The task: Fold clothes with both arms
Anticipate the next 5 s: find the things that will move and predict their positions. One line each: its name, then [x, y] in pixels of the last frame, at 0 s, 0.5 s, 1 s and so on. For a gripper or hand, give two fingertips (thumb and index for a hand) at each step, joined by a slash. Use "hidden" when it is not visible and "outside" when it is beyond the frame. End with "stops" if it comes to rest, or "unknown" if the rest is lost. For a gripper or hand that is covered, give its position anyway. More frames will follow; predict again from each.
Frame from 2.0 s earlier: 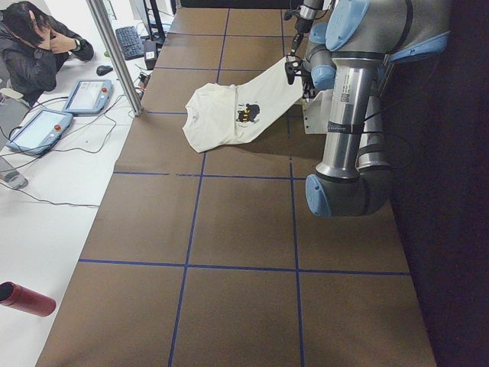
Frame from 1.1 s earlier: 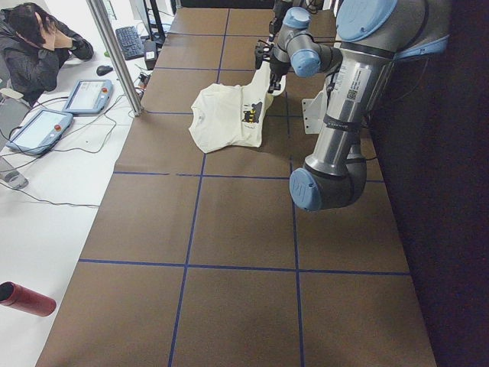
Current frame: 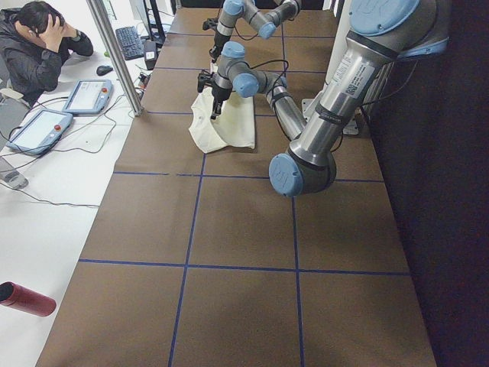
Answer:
cream T-shirt: [223, 116] [223, 117] [223, 117] [223, 118] [223, 118] [223, 118] [223, 118] [222, 119] [217, 125] [208, 130] [198, 136]
hand on the left: [46, 29]/[50, 16] [52, 34]/[58, 27] [58, 39]/[66, 38] [61, 41]/[69, 43] [59, 41]/[67, 43] [54, 39]/[63, 42] [49, 38]/[59, 42] [42, 36]/[49, 38] [27, 33]/[27, 25] [21, 32]/[19, 21] [19, 32]/[18, 21]
hand on the right: [61, 28]/[53, 23] [61, 29]/[51, 26] [61, 31]/[48, 28] [59, 32]/[46, 29] [58, 33]/[43, 28] stops
robot's left gripper: [216, 116]/[216, 116] [202, 134]/[202, 134] [200, 141]/[200, 141] [203, 142]/[206, 132] [228, 143]/[232, 129] [246, 150]/[247, 138] [252, 149]/[253, 141] [252, 145]/[252, 144] [227, 156]/[227, 156] [178, 163]/[178, 163] [151, 159]/[152, 157]
robot's right gripper: [215, 60]/[215, 60] [206, 76]/[207, 76] [209, 82]/[209, 82] [207, 82]/[211, 77] [208, 80]/[213, 72] stops

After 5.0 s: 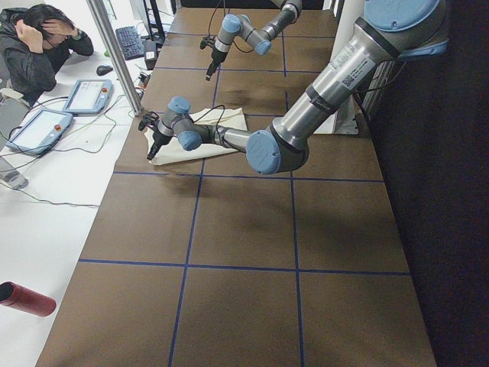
cream T-shirt: [197, 136] [198, 136] [198, 136] [198, 136] [198, 136] [198, 136] [203, 132] [212, 123] [216, 120] stops
hand on the left: [19, 32]/[18, 21] [40, 37]/[35, 30] [59, 41]/[50, 38] [51, 42]/[43, 36] [45, 39]/[42, 29] [39, 35]/[40, 22] [39, 33]/[45, 22] [49, 32]/[57, 31] [44, 31]/[52, 28] [35, 30]/[43, 23] [33, 34]/[36, 26]
hand on the right: [57, 32]/[42, 25] [57, 33]/[42, 26] [57, 34]/[42, 26] [59, 34]/[46, 27] [58, 32]/[48, 30] [57, 29]/[49, 34] [57, 28]/[50, 34] [60, 29]/[50, 26] [60, 31]/[48, 24] [58, 31]/[46, 25] [57, 32]/[46, 36]
robot's left gripper: [151, 159]/[152, 156] [152, 161]/[160, 149] [155, 161]/[165, 147] [155, 161]/[165, 147] [155, 161]/[165, 147] [156, 161]/[165, 147] [156, 161]/[166, 146] [156, 160]/[166, 146] [157, 160]/[167, 145] [161, 159]/[171, 145] [157, 164]/[170, 150]
robot's right gripper: [208, 80]/[213, 72] [203, 87]/[210, 81] [201, 104]/[207, 98] [207, 110]/[211, 106] [209, 112]/[212, 108] [211, 111]/[211, 111] [213, 107]/[213, 107] [230, 99]/[230, 99] [236, 96]/[237, 94] [238, 95]/[238, 86] [234, 90]/[231, 79]

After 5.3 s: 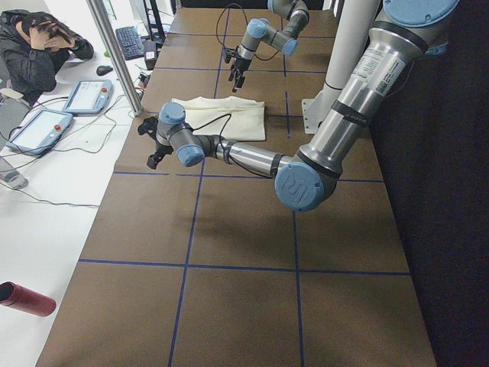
hand on the left: [32, 36]/[32, 28] [44, 38]/[49, 33] [56, 40]/[65, 38] [62, 41]/[75, 40] [48, 36]/[59, 34] [40, 33]/[46, 29] [36, 33]/[34, 25] [42, 33]/[42, 28] [48, 34]/[54, 32] [54, 35]/[65, 35] [55, 37]/[66, 37]
hand on the right: [56, 33]/[47, 42] [56, 33]/[44, 37] [56, 33]/[42, 31] [56, 32]/[41, 26] [56, 30]/[41, 21] [57, 30]/[44, 22] [59, 33]/[49, 27] [58, 31]/[47, 25] [57, 30]/[44, 22] stops
robot's left gripper: [154, 167]/[169, 154] [154, 168]/[169, 155] [154, 168]/[169, 155] [154, 168]/[169, 155] [155, 168]/[169, 154] [155, 168]/[169, 154] [155, 168]/[169, 154] [155, 168]/[169, 154] [155, 168]/[169, 154] [155, 167]/[169, 153] [169, 157]/[179, 140]
robot's right gripper: [233, 91]/[230, 81] [234, 102]/[230, 89] [234, 111]/[230, 96] [237, 111]/[234, 97] [237, 111]/[234, 97] [236, 111]/[234, 96] [235, 109]/[233, 95] [232, 103]/[229, 89] [233, 93]/[230, 79] [231, 89]/[228, 75] [233, 88]/[232, 78]

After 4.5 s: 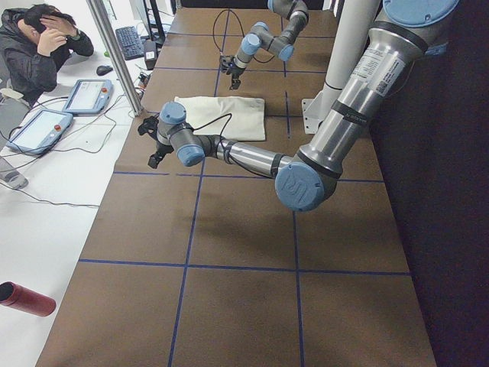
hand on the left: [54, 34]/[65, 35] [55, 37]/[66, 37] [56, 39]/[67, 39] [53, 36]/[62, 34] [45, 32]/[51, 25] [38, 30]/[38, 19] [37, 30]/[37, 18] [39, 31]/[41, 19] [41, 31]/[45, 21] stops
hand on the right: [56, 28]/[41, 20] [56, 28]/[42, 19] [57, 28]/[43, 19] [58, 28]/[45, 20] [57, 28]/[46, 26] [53, 28]/[47, 34] [53, 28]/[48, 36] stops
robot's left gripper: [155, 167]/[169, 154] [167, 158]/[176, 142] [206, 141]/[209, 123] [239, 130]/[236, 116] [256, 132]/[252, 122] [259, 138]/[256, 128] [263, 140]/[260, 131] stops
robot's right gripper: [231, 89]/[228, 75] [233, 88]/[231, 78] [236, 79]/[239, 74] [239, 72]/[244, 71] stops

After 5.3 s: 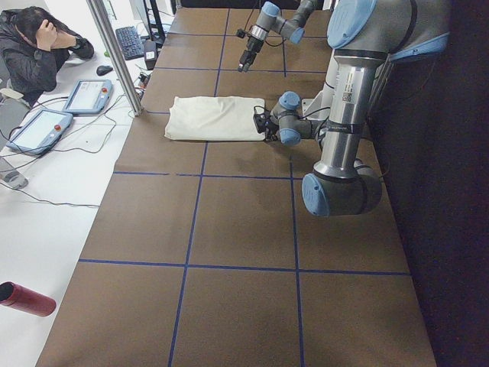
robot's left gripper: [265, 140]/[262, 131] [261, 135]/[261, 135] [261, 133]/[261, 133] [261, 132]/[261, 132] [261, 131]/[261, 131] stops
robot's right gripper: [239, 72]/[244, 72] [240, 73]/[245, 72] [246, 79]/[253, 78] [261, 88]/[268, 86] [263, 99]/[271, 97] [259, 103]/[267, 101] [257, 107]/[266, 105] [256, 108]/[265, 106] [255, 108]/[264, 106] stops

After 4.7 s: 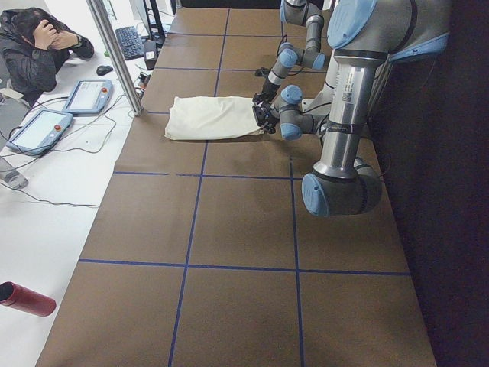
cream T-shirt: [215, 118] [215, 118] [215, 118] [220, 117] [230, 116] [240, 115] [238, 116] [234, 117] [230, 118] stops
hand on the left: [42, 31]/[47, 21] [42, 31]/[47, 21] [42, 31]/[47, 21] [42, 31]/[47, 20] [42, 31]/[47, 20] [41, 31]/[46, 20] [29, 30]/[33, 19] [17, 30]/[20, 18] [14, 30]/[16, 18] stops
hand on the right: [59, 32]/[51, 39] [59, 32]/[51, 39] [59, 32]/[51, 39] [59, 32]/[51, 39] [59, 32]/[51, 39] [59, 32]/[50, 39] [61, 33]/[53, 34] [63, 34]/[56, 28] [61, 34]/[56, 26] [58, 31]/[49, 31] [54, 28]/[42, 37]
robot's left gripper: [262, 128]/[261, 128] [262, 128]/[261, 127] [262, 127]/[261, 127] [262, 125]/[262, 125] [274, 105]/[273, 104] [278, 99]/[278, 98] [264, 97]/[264, 96] [243, 101]/[243, 101] [229, 107]/[229, 107] [219, 117]/[219, 116] [215, 121]/[215, 121]
robot's right gripper: [253, 109]/[262, 107] [253, 108]/[260, 107] [254, 108]/[256, 108] [253, 107]/[253, 107] [260, 87]/[260, 87] [271, 78]/[271, 78] [254, 78]/[255, 78] [233, 87]/[234, 87] [222, 94]/[223, 94] [220, 100]/[221, 100] [219, 104]/[220, 103]

